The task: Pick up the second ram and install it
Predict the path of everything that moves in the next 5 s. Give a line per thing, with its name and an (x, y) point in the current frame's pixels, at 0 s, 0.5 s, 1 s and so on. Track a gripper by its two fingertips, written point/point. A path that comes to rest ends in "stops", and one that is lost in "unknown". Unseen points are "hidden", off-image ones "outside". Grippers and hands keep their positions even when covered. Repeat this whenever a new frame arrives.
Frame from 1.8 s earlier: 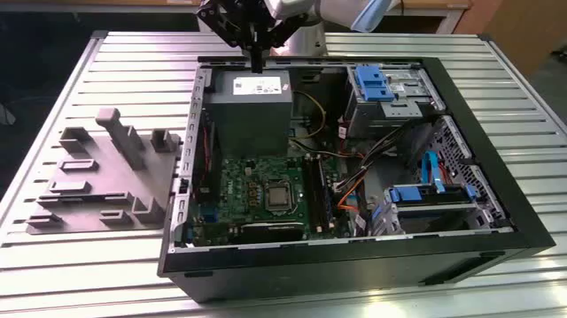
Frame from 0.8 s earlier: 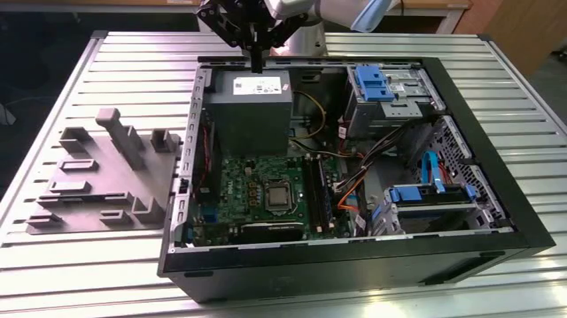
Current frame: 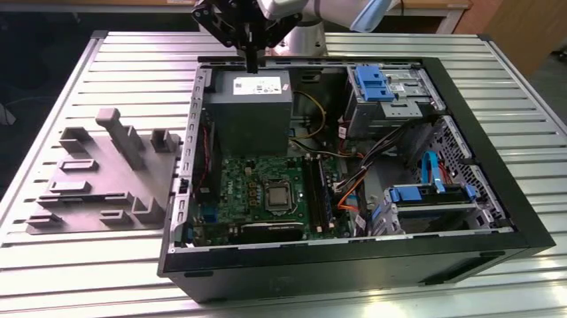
gripper: (254, 72)/(254, 72) (248, 72)/(248, 72) (243, 72)/(243, 72) (239, 72)/(238, 72) (233, 73)/(233, 73) (227, 73)/(226, 73) (218, 74)/(218, 74) (210, 75)/(210, 75) (202, 76)/(201, 76) (193, 77)/(193, 77) (183, 77)/(183, 77)

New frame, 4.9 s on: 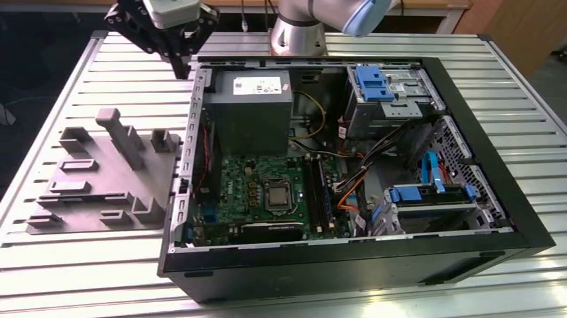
gripper: (185, 77)/(185, 77) (177, 78)/(177, 78) (168, 79)/(168, 79) (161, 82)/(161, 82) (155, 84)/(155, 84) (149, 88)/(149, 88) (144, 92)/(143, 92) (139, 98)/(139, 98) (135, 102)/(135, 102) (130, 107)/(130, 107) (126, 111)/(126, 111)

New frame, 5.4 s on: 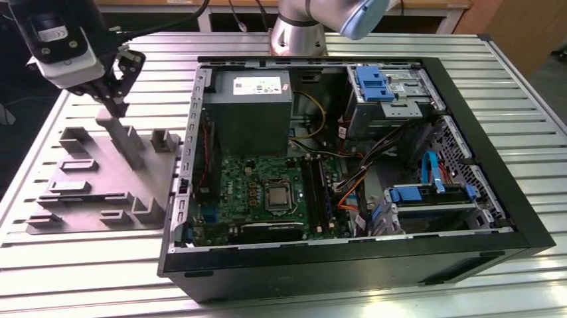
gripper: (123, 115)/(123, 115) (119, 118)/(119, 118) (113, 121)/(113, 121) (108, 124)/(108, 124) (103, 127)/(103, 127) (97, 131)/(97, 131) (90, 135)/(90, 135) (84, 139)/(84, 139) (79, 143)/(79, 143) (75, 148)/(75, 148) (72, 153)/(72, 153)

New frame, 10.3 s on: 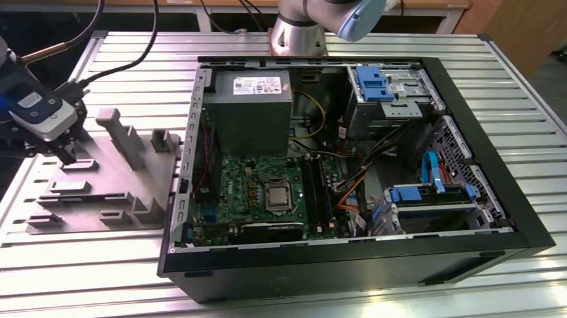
gripper: (72, 161)/(72, 161) (73, 162)/(73, 162) (73, 163)/(73, 163) (74, 164)/(74, 164) (75, 165)/(74, 165) (75, 167)/(75, 167) (76, 168)/(76, 168) (77, 170)/(77, 170) (77, 171)/(77, 171) stops

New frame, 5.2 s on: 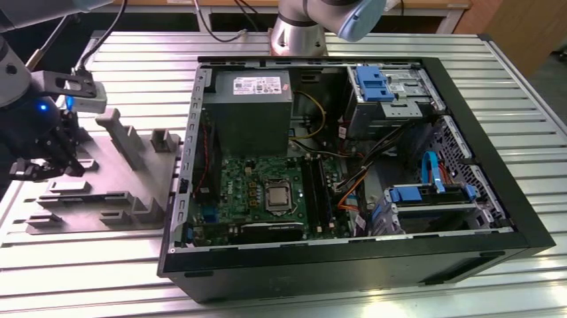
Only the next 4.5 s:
gripper: (79, 174)/(79, 174) (79, 175)/(79, 175) (77, 178)/(77, 178) (75, 182)/(75, 183) (75, 188)/(75, 188) (75, 192)/(75, 192) (75, 194)/(75, 194) stops

